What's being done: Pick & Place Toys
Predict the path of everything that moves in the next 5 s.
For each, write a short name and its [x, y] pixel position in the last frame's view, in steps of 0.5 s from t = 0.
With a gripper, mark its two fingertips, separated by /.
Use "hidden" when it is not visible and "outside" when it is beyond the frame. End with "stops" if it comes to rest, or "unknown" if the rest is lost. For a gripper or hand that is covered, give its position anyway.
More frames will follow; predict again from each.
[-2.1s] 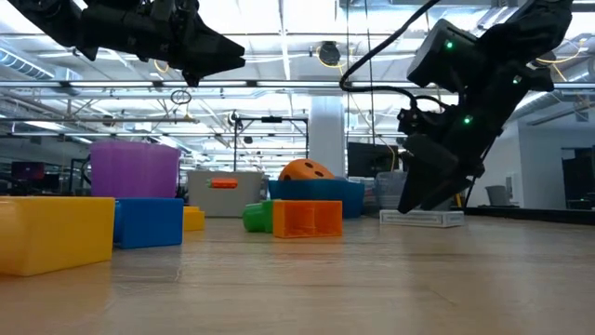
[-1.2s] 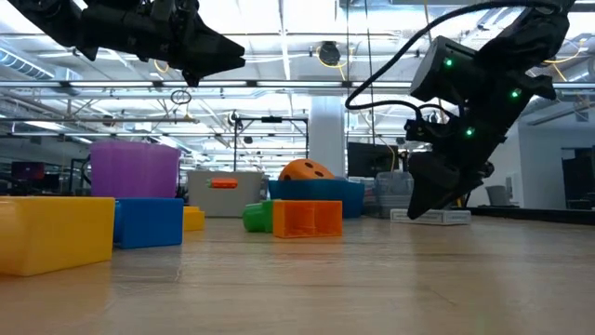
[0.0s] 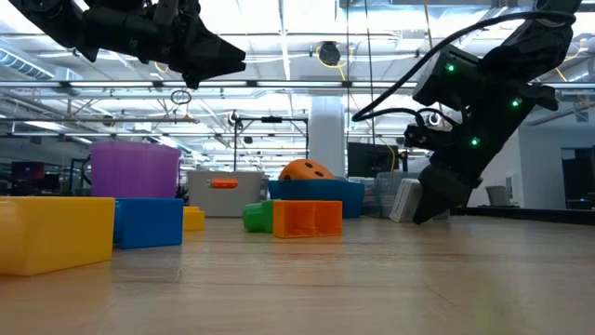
small white flat box: [406, 200] [409, 200] [411, 200] [415, 201] [419, 209] [421, 216] stops
robot's left gripper: [247, 65]/[246, 56] [256, 79]/[256, 70] stops
robot's right gripper: [422, 224]/[431, 212] [423, 213]/[426, 199] [419, 194]/[416, 176] [407, 196]/[401, 180] [408, 198]/[403, 186] [431, 213]/[424, 207] [438, 210]/[427, 210] [411, 199]/[405, 193] [416, 202]/[409, 199] [425, 210]/[415, 207] [428, 226]/[418, 221]

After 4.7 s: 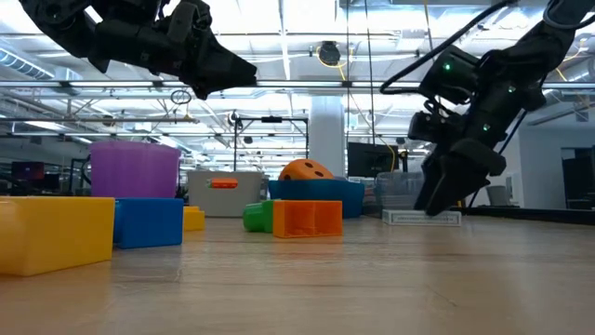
small white flat box: [422, 218] [421, 218] [417, 204] [411, 182] [406, 169] [405, 192] [406, 203] stops
robot's left gripper: [257, 77]/[257, 69] [257, 77]/[257, 69] [257, 77]/[257, 68] [257, 75]/[257, 67] [257, 76]/[257, 68] [257, 76]/[257, 68] [258, 74]/[257, 66] [258, 56]/[253, 44] [242, 29]/[236, 9] [233, 50]/[232, 29] [268, 71]/[272, 48]
robot's right gripper: [427, 213]/[418, 210] [424, 225]/[414, 219] [403, 207]/[396, 203] [374, 139]/[377, 134] [408, 173]/[414, 169] [400, 165]/[408, 161] [388, 125]/[392, 129] [376, 58]/[353, 80] [349, 168]/[331, 166] [324, 215]/[320, 205] [322, 213]/[325, 211]

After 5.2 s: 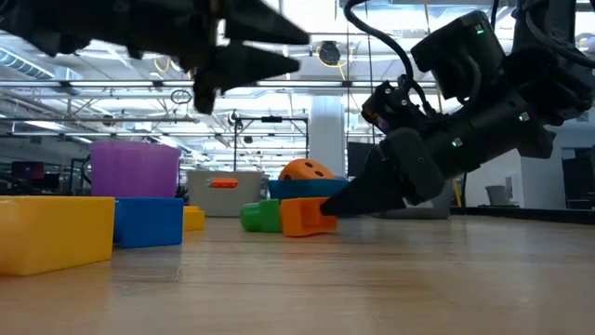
orange building block: [308, 217] [308, 214] [300, 185] [323, 95] [331, 55] [325, 61] [318, 52] [314, 61] [314, 64] stops
robot's left gripper: [297, 63]/[305, 39] [331, 38]/[341, 10] [332, 45]/[343, 19] [321, 9]/outside [317, 36]/[327, 16] [338, 49]/[341, 26] [335, 50]/[334, 27] [329, 57]/[327, 36] [325, 73]/[323, 45] [323, 81]/[322, 51] [323, 76]/[322, 58]
robot's right gripper: [321, 211]/[326, 210] [322, 210]/[323, 210] [317, 185]/[317, 185] [338, 90]/[338, 90] [346, 55]/[346, 55] [341, 53]/[341, 53] [334, 43]/[334, 43] [329, 55]/[329, 55] [328, 56]/[328, 56] [326, 61]/[326, 61] [325, 60]/[326, 59]

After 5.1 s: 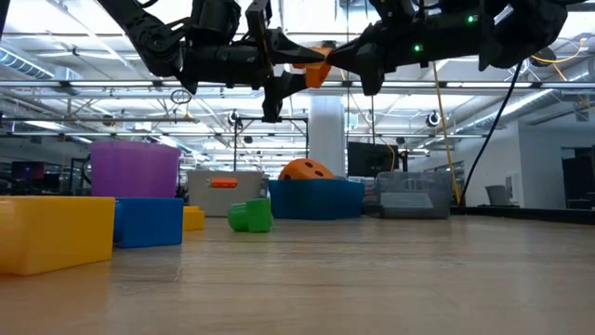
orange building block: [313, 67] [295, 94] [271, 136] [255, 158] [244, 166] [244, 173] stops
green building block: [251, 216] [251, 216] [251, 216] [251, 216] [251, 216] [251, 216] [251, 216] [251, 216] [251, 216] [247, 216] [235, 203]
robot's left gripper: [323, 76]/[322, 58] [308, 89]/[306, 72] [270, 161]/[275, 154] [258, 169]/[265, 165] [242, 174]/[250, 172] [242, 171]/[254, 168] [214, 111]/[222, 100] [207, 113]/[208, 95] [211, 119]/[210, 103] [210, 114]/[209, 96] [212, 133]/[213, 118]
robot's right gripper: [325, 59]/[327, 57] [349, 50]/[355, 45] [370, 103]/[374, 98] [374, 101]/[379, 97] [374, 101]/[379, 97] [374, 101]/[379, 97] [369, 91]/[373, 91] [349, 98]/[349, 104] [272, 175]/[275, 172] [263, 198]/[265, 191] [279, 227]/[280, 218]

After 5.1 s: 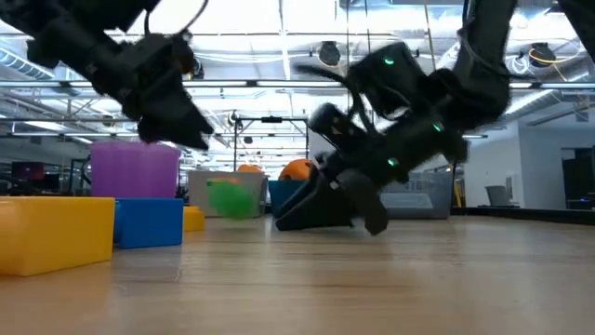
green building block: [232, 200] [243, 215] [243, 215] [243, 215] [243, 215] [240, 215] [236, 216] [236, 216] [237, 213] [242, 184] [250, 146]
robot's left gripper: [212, 145]/[215, 129] [221, 179]/[222, 167] [223, 176]/[224, 165] [231, 168]/[232, 157] [231, 169]/[232, 158] [231, 169]/[232, 158] [231, 169]/[232, 158] [231, 169]/[232, 158] [231, 169]/[232, 158] [251, 136]/[255, 117] [264, 120]/[268, 89]
robot's right gripper: [283, 230]/[283, 220] [285, 228]/[285, 218] [291, 175]/[287, 168] [275, 185]/[272, 178] [268, 188]/[267, 181] [264, 196]/[264, 189] [258, 220]/[258, 211] [251, 210]/[253, 208] [253, 208]/[253, 208] [256, 182]/[256, 182] [266, 131]/[266, 131]

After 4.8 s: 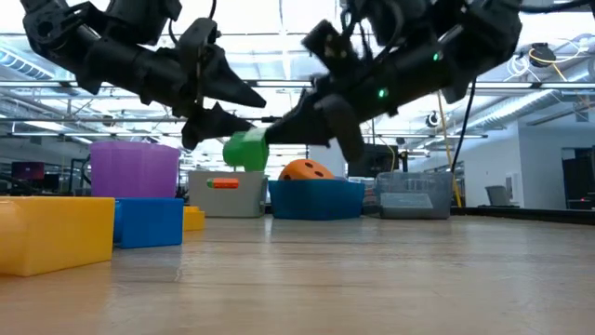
green building block: [247, 150] [254, 141] [250, 116] [252, 99] [255, 90] [256, 92] [249, 127] [243, 147] [246, 170] hidden hidden
robot's left gripper: [259, 128]/[265, 103] [267, 113]/[268, 79] [267, 112]/[267, 78] [265, 114]/[265, 82] [266, 107]/[265, 88] [275, 92]/[274, 75] [250, 127]/[258, 125] [243, 153]/[251, 153] [244, 175]/[255, 174] [243, 171]/[258, 167] [237, 107]/[249, 100]
robot's right gripper: [262, 140]/[262, 140] [269, 127]/[269, 127] [267, 102]/[267, 102] [269, 83]/[269, 83] [270, 84]/[271, 82] [300, 73]/[306, 62] [329, 127]/[330, 121] [334, 127]/[338, 122] [337, 134]/[340, 129] stops

